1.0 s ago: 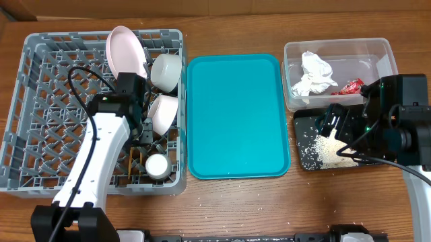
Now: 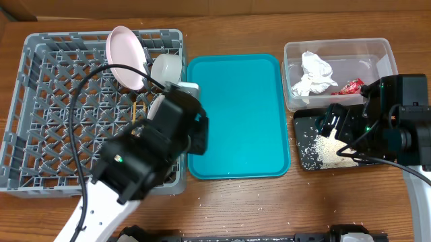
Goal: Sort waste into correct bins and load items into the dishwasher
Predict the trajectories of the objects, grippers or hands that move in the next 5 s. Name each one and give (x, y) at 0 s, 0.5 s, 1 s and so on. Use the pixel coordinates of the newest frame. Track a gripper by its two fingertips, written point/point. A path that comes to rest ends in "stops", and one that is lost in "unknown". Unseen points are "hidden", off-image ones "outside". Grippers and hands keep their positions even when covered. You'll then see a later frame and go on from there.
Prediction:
robot's left gripper: (183, 121)/(204, 123) (172, 121)/(214, 125) (174, 120)/(215, 124) (174, 120)/(215, 124) (174, 120)/(215, 124) (174, 120)/(215, 124) (174, 120)/(215, 124) (174, 120)/(215, 124) (170, 123)/(211, 129) (169, 122)/(210, 128) (128, 101)/(164, 90)
robot's right gripper: (317, 123)/(351, 138) (320, 126)/(355, 140) (332, 143)/(370, 154) (343, 122)/(387, 121) (302, 136)/(339, 122) (295, 144)/(330, 130) stops

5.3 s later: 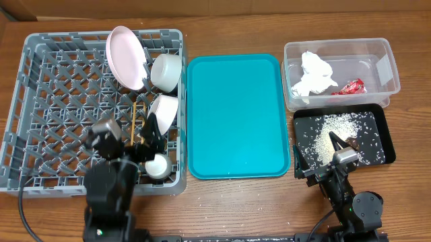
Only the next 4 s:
robot's left gripper: (120, 122)/(152, 115) (110, 132)/(146, 129) (110, 136)/(149, 136) (116, 142)/(153, 143) stops

